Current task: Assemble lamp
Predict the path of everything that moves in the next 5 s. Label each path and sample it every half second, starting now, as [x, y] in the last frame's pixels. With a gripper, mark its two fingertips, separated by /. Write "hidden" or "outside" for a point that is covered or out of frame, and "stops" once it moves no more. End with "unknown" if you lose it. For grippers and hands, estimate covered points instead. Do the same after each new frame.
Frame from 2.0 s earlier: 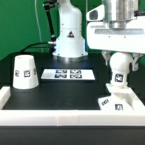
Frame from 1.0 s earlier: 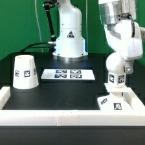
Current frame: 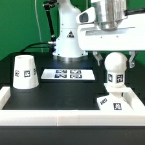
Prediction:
gripper: [103, 66]/[127, 67] [100, 68]/[127, 66] [105, 69]/[129, 66] [107, 70]/[125, 65] [110, 69]/[122, 64] [110, 69]/[121, 65] [108, 68]/[126, 65] [105, 67]/[127, 66] [104, 67]/[127, 66] [109, 65]/[127, 68] [114, 65]/[125, 69]

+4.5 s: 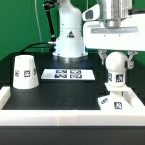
gripper: [109, 65]/[127, 68] [114, 65]/[125, 69] [117, 65]/[124, 70] [114, 66]/[132, 69] [112, 67]/[136, 68] [109, 68]/[136, 67] [110, 68]/[132, 65] [116, 69]/[129, 65] [116, 70]/[124, 65] [116, 70]/[123, 66] [112, 68]/[128, 66]

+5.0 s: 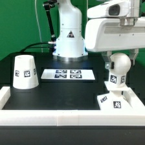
white lamp bulb: [118, 70] [117, 70] [116, 70] [118, 70] [120, 69] [119, 70] [116, 71] stops
gripper: [112, 68]/[128, 66] [106, 67]/[129, 67] [105, 67]/[128, 68] [105, 66]/[125, 68] [112, 65]/[126, 68] [117, 65]/[125, 69] [110, 66]/[130, 69] [108, 67]/[133, 68] [105, 68]/[132, 67] [104, 70]/[126, 67] [111, 69]/[125, 66]

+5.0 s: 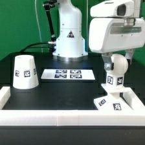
white lamp bulb: [116, 71] [116, 70] [117, 70] [116, 70] [113, 71] [112, 71] stops
white lamp base: [114, 101] [115, 101] [116, 100] [115, 100] [111, 101] [110, 101] stops
gripper: [111, 69]/[125, 66] [112, 69]/[122, 66] [109, 68]/[126, 66] [106, 67]/[128, 67] [101, 67]/[125, 68] [99, 67]/[126, 69] [96, 65]/[122, 66] [84, 64]/[109, 65] [77, 65]/[101, 65] [58, 63]/[81, 64] [36, 62]/[59, 63]

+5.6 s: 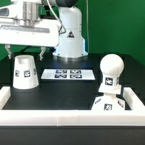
white lamp shade: [25, 72] [25, 72] [25, 72] [25, 72] [25, 72] [25, 72] [31, 68] [40, 62] [50, 57] [57, 53] [75, 46]
gripper: [13, 59]/[36, 60] [17, 54]/[39, 55] [20, 55]/[42, 56] [24, 59]/[45, 60] [26, 61]/[44, 62] [34, 62]/[37, 62] [34, 62]/[36, 62] [50, 53]/[51, 53] [65, 42]/[67, 41] [64, 43]/[66, 42] [86, 34]/[87, 34]

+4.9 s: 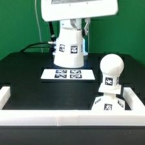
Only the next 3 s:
white lamp shade: [70, 49] [93, 34] [99, 32] [108, 35] [113, 47] [112, 58] [111, 69]
gripper: [81, 36]/[83, 35] [104, 20]/[106, 19] [106, 19]/[107, 19] [121, 15]/[123, 15] [128, 30]/[130, 29] [127, 44]/[129, 43] [119, 49]/[128, 48]

